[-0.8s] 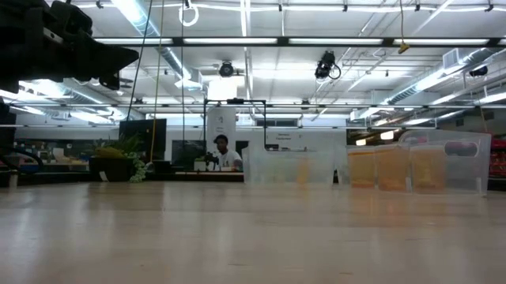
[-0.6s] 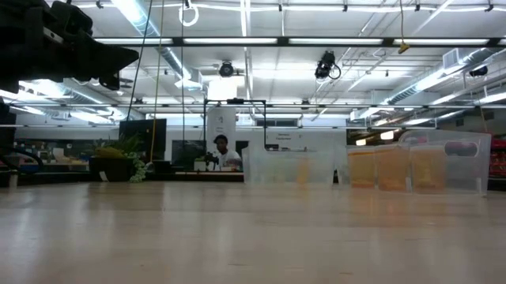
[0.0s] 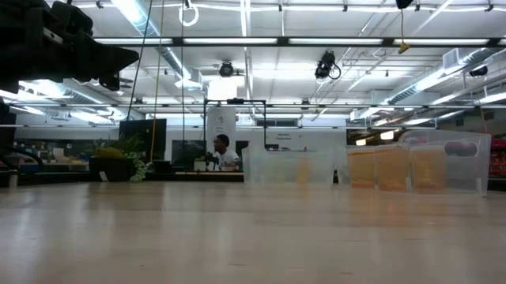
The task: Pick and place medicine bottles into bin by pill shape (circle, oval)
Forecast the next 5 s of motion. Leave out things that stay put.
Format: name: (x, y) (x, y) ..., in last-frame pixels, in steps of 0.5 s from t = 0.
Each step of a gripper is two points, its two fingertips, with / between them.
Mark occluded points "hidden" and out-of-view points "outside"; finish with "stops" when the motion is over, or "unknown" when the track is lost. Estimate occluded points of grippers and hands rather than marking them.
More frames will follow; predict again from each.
robot's left gripper: (138, 58)/(137, 57) (138, 58)/(137, 57) (138, 60)/(137, 60) (138, 61)/(137, 61) (138, 59)/(137, 59) (138, 50)/(137, 49) (137, 48)/(136, 48) (141, 61)/(140, 60) (136, 84)/(136, 84) (134, 97)/(132, 96) (133, 96)/(133, 96)
robot's right gripper: outside outside outside/(380, 10) (404, 12)/(389, 27) (412, 31)/(395, 44) (408, 31)/(395, 42) (405, 33)/(394, 44) (399, 36)/(389, 48) (392, 50)/(385, 61) (402, 96)/(395, 104) (402, 97)/(395, 105)

